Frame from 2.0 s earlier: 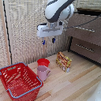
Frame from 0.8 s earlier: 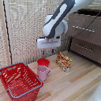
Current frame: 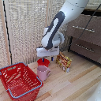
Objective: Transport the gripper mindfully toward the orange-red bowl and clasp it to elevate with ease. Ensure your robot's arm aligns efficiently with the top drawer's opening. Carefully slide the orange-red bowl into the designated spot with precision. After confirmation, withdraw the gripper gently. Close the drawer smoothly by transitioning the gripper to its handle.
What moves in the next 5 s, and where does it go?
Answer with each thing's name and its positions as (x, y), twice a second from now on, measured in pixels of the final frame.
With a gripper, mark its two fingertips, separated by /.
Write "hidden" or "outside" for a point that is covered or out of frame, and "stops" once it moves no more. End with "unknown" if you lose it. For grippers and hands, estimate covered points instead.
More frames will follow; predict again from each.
orange-red bowl: (44, 63) (44, 63) (43, 63) (42, 63) (42, 63) (42, 54) (43, 42) (45, 31) (49, 19) (52, 4) (62, 1)
gripper: (52, 60)/(44, 61) (53, 63)/(45, 64) (53, 62)/(46, 63) (50, 63)/(48, 63) (49, 62)/(49, 62) (49, 52)/(48, 52) (50, 40)/(50, 40) (53, 29)/(53, 29) (57, 16)/(57, 16) (61, 2)/(61, 2) outside

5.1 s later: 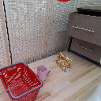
orange-red bowl: (64, 0) (73, 0) (81, 0) (87, 3) (89, 9) (89, 18) hidden hidden hidden hidden hidden
gripper: outside outside outside (99, 0)/(99, 0) outside outside/(99, 6) outside/(95, 7) outside/(91, 4) outside/(90, 4) outside/(90, 1) outside

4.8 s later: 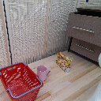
gripper: outside outside outside/(84, 3) (92, 1)/(79, 8) (88, 4)/(77, 12) (86, 7)/(77, 17) (82, 15)/(75, 25) (77, 23)/(71, 33) (73, 29)/(70, 38) (77, 26)/(73, 36) (80, 27)/(77, 36)

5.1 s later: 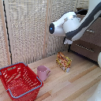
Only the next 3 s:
brown fabric drawer with metal handle: (85, 29) (85, 28) (86, 27) (87, 26) (87, 26) (89, 25) (92, 24)
gripper: (81, 27)/(78, 37) (85, 26)/(81, 36) (85, 28)/(83, 31) (87, 25)/(86, 26) (88, 25)/(87, 27) (91, 25)/(91, 27) (96, 24)/(95, 25)

